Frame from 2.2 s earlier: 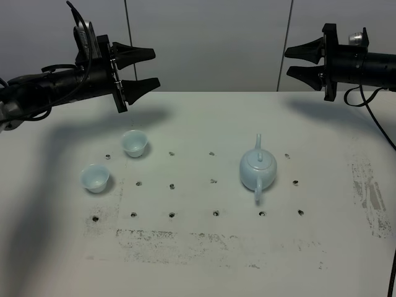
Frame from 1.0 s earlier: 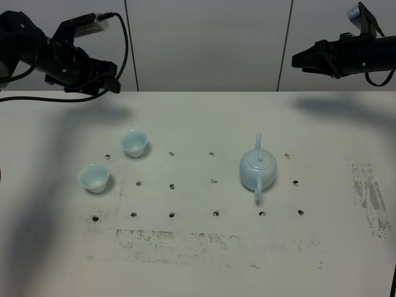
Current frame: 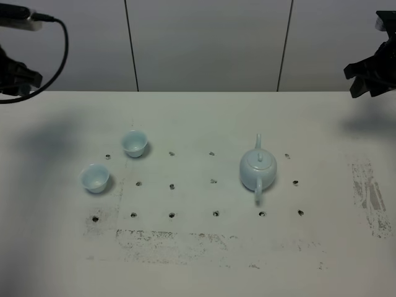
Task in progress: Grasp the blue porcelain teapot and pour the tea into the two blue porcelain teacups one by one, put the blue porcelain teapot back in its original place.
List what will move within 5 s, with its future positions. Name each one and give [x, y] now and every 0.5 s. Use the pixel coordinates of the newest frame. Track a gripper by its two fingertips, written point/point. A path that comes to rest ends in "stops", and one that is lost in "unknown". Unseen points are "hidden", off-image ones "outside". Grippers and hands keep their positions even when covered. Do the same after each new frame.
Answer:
left gripper: [27, 95]/[6, 95] [2, 124]/[0, 125] outside outside outside outside outside outside outside outside outside
right gripper: [353, 95]/[372, 95] [365, 100]/[386, 100] [380, 97]/[395, 97] [388, 89]/[395, 89] [389, 92]/[395, 92] [388, 105]/[395, 105] [384, 120]/[395, 120] [385, 114]/[395, 114] [370, 115]/[380, 118] [311, 141]/[320, 144] [257, 168]/[265, 171]

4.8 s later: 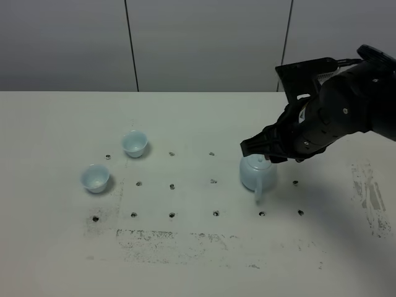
right gripper: [267, 158]/[276, 161] [241, 182]/[248, 185] [245, 197]/[253, 200] [247, 197]/[255, 199] [244, 190]/[252, 195] [222, 175]/[233, 191] [209, 167]/[221, 191] [221, 179]/[233, 203] [240, 184]/[251, 209] [253, 182]/[264, 205] [273, 176]/[284, 178]

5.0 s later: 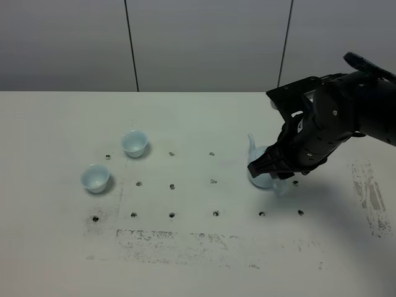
pale blue porcelain teapot: [265, 166] [265, 166] [265, 166] [265, 165] [264, 162] [263, 158] [260, 151] [249, 139] [210, 132] [165, 136] [133, 139]
right gripper: [273, 176]/[284, 178] [272, 183]/[283, 184] [270, 189]/[280, 190] [272, 188]/[280, 189] [274, 185]/[282, 185] [275, 180]/[282, 181] [273, 173]/[281, 175] [266, 159]/[273, 161] [230, 147]/[236, 147] [188, 146]/[191, 144] [158, 145]/[160, 141]

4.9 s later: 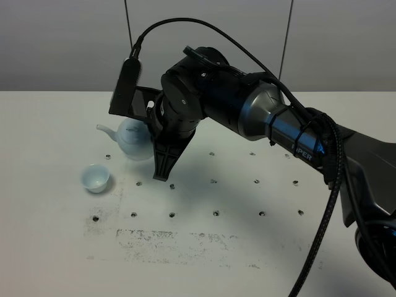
pale blue porcelain teapot: [135, 139] [127, 139] [122, 137] [119, 144] stops
right gripper: [160, 145]/[162, 142] [153, 144]/[155, 139] [149, 141]/[150, 136] [145, 146]/[146, 142] [143, 150]/[143, 145] [144, 143]/[144, 139] [143, 141]/[142, 136] stops

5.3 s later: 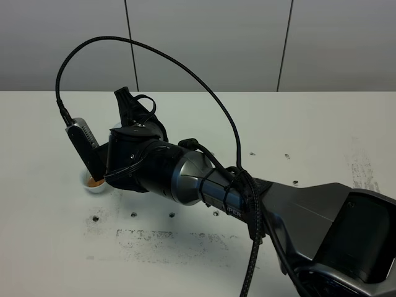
pale blue porcelain teapot: [118, 145] [118, 147] [118, 148] [118, 147] hidden [121, 148] [120, 156] [119, 171] [122, 182] [135, 187] [150, 165]
right gripper: [142, 138]/[140, 133] [141, 139]/[139, 134] [141, 140]/[139, 135] [141, 139]/[139, 134] [143, 143]/[141, 138] [146, 148]/[146, 143] [145, 162]/[147, 157] [142, 182]/[145, 179] [143, 198]/[148, 195] [154, 202]/[158, 199] [170, 177]/[173, 173]

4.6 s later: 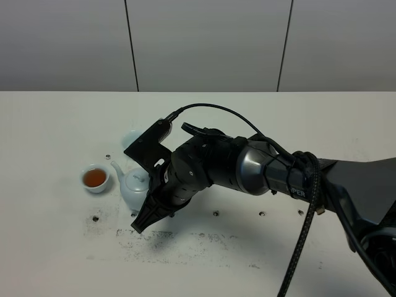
pale blue porcelain teapot: [139, 188] [154, 156] [169, 123] [170, 114] [166, 114] [162, 117] [158, 114] stops
right gripper: [157, 204]/[161, 200] [175, 167]/[178, 163] [192, 130]/[194, 125] [194, 116]/[194, 112] [190, 112]/[189, 108] [185, 112]/[183, 108] [179, 107]/[177, 103] [178, 105]/[175, 101] [178, 105]/[175, 101] [176, 105]/[174, 101] [173, 103]/[171, 99]

